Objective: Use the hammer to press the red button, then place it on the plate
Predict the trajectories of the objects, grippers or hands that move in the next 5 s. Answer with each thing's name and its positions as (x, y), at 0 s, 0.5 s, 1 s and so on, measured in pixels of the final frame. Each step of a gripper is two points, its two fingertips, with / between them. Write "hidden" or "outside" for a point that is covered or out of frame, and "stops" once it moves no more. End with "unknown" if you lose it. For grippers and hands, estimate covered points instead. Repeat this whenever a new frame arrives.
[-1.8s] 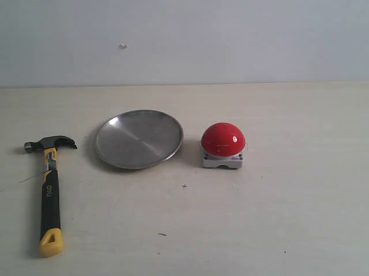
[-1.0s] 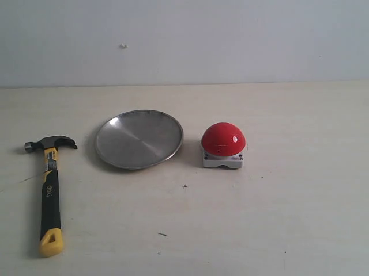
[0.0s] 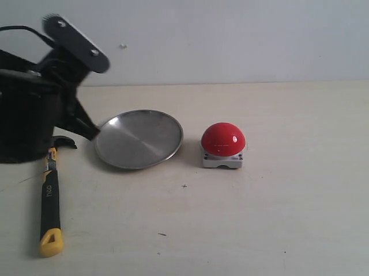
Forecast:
black and yellow claw hammer: (51, 194) (51, 194) (51, 194) (51, 194) (51, 194) (49, 195) (47, 192) (54, 175) (60, 159) (71, 124) (85, 112)
robot's left gripper: (55, 90)/(56, 90) (187, 110)/(187, 111) (59, 107)/(59, 107) (37, 153)/(66, 148) (33, 158)/(64, 152) (38, 172)/(66, 164) (44, 170)/(59, 166) (52, 137)/(67, 135) (63, 126)/(77, 126) (77, 87)/(91, 86) (97, 74)/(109, 73)
robot's right gripper: outside outside outside outside outside outside outside outside outside outside (273, 27)/(276, 29)

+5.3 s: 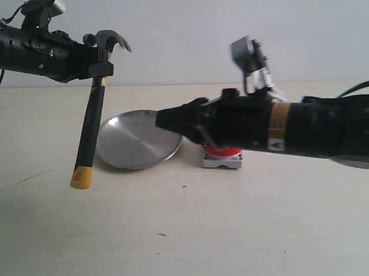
black and yellow claw hammer: (94, 108) (97, 109) (100, 111) (102, 110) (105, 109) (128, 100) (181, 74) (238, 79) (278, 133) (284, 154) (268, 125)
robot's left gripper: (99, 70)/(112, 68) (102, 71)/(115, 70) (105, 72)/(117, 70) (107, 72)/(119, 70) (107, 71)/(119, 69) (86, 58)/(116, 56) (61, 45)/(62, 45) outside outside outside outside
robot's right gripper: (159, 116)/(166, 117) (81, 126)/(112, 127) (73, 124)/(103, 125) (80, 122)/(97, 122) (84, 119)/(96, 121) (98, 112)/(109, 116) (165, 79)/(178, 80) (229, 75)/(245, 72) (267, 139)/(283, 134) (254, 161)/(269, 156) (250, 134)/(265, 130)

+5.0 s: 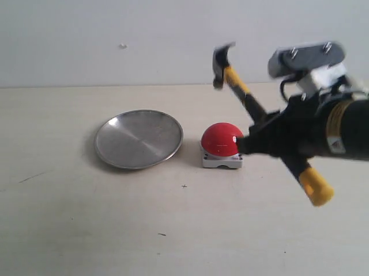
black and yellow claw hammer: (268, 125) (228, 87) (181, 99) (137, 118) (140, 124) (142, 130) (144, 132) (143, 139) (143, 144) stops
robot's right gripper: (250, 134)/(265, 130) (209, 93)/(223, 92) (168, 108)/(179, 112) (123, 118)/(133, 124) (133, 134)/(142, 141) (132, 131)/(141, 138) (132, 133)/(142, 139) (132, 137)/(149, 146) (142, 111)/(161, 117) (160, 81)/(161, 81) (277, 137)/(277, 136)

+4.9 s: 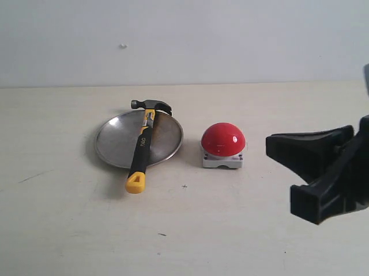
robot's right gripper: (266, 147)/(266, 146) outside outside outside outside outside stops

